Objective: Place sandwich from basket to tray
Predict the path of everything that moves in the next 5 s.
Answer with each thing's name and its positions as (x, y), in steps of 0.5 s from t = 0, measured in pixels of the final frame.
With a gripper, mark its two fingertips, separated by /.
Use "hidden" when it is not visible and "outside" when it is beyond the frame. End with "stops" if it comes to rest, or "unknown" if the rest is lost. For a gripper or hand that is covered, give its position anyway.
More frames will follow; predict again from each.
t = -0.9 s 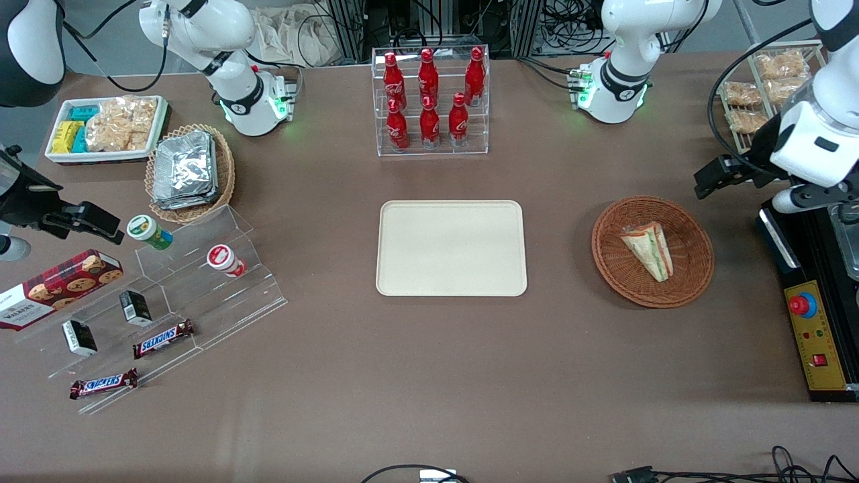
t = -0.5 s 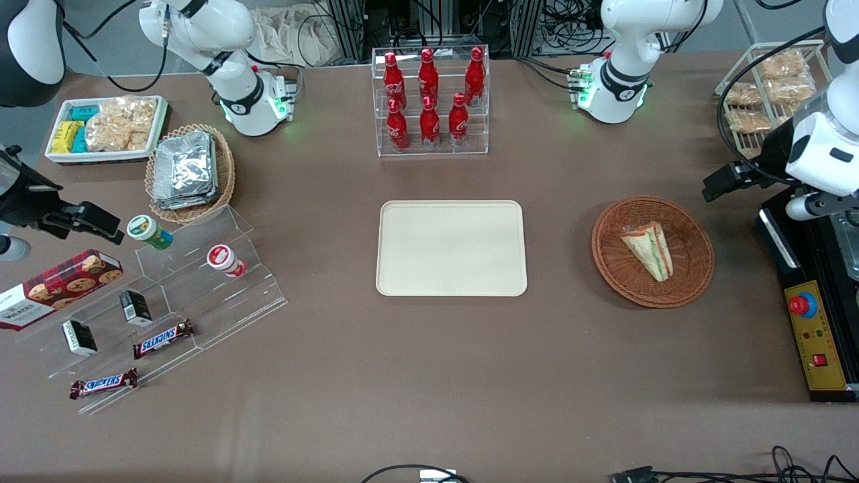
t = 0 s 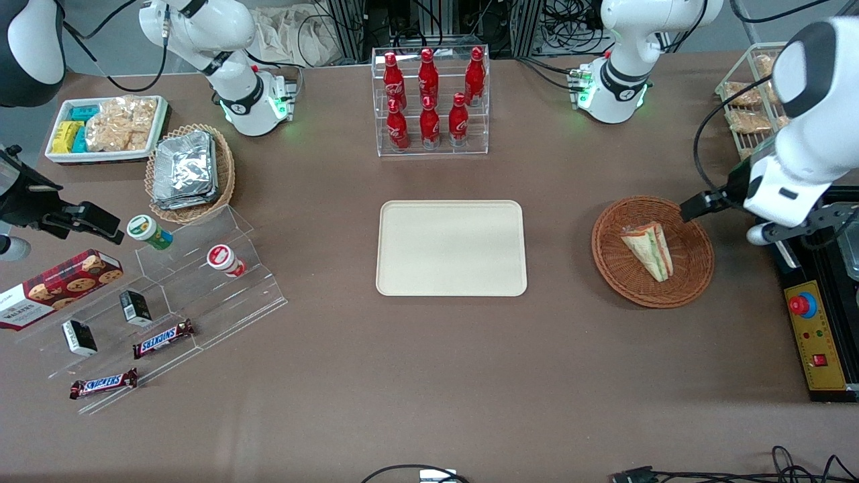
wrapped triangular sandwich: (650, 250) (650, 250) (650, 250) (655, 246) (664, 240) (685, 210) (613, 204) (541, 229) (511, 249) (502, 252) (499, 252)
gripper: (685, 216)/(730, 203) (652, 246)/(686, 234) (632, 245)/(663, 234) (636, 245)/(652, 239) (648, 238)/(655, 235) (679, 194)/(689, 191) (617, 178)/(628, 179) (531, 196)/(541, 198) (507, 232)/(515, 234) (497, 238)/(504, 239) (497, 238)/(504, 239)

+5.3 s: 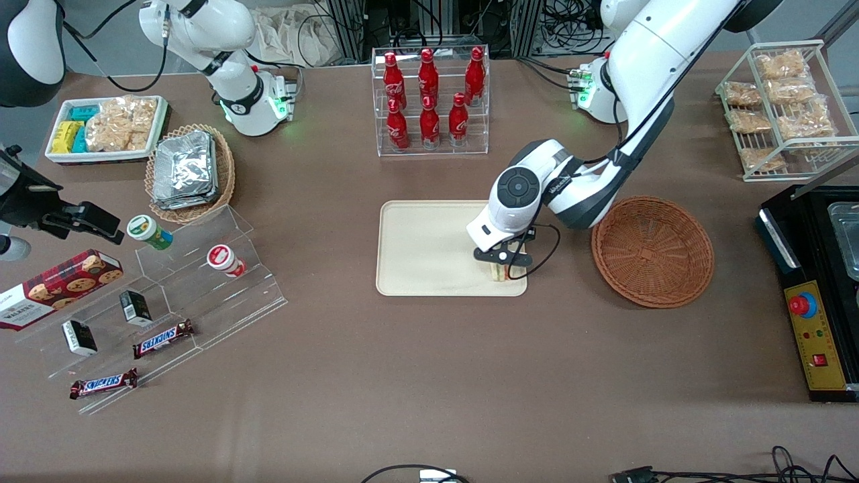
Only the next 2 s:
gripper: (493, 238)/(509, 240) (485, 236)/(521, 240) (517, 222)/(562, 217) (652, 216)/(705, 202) (698, 205)/(748, 194)

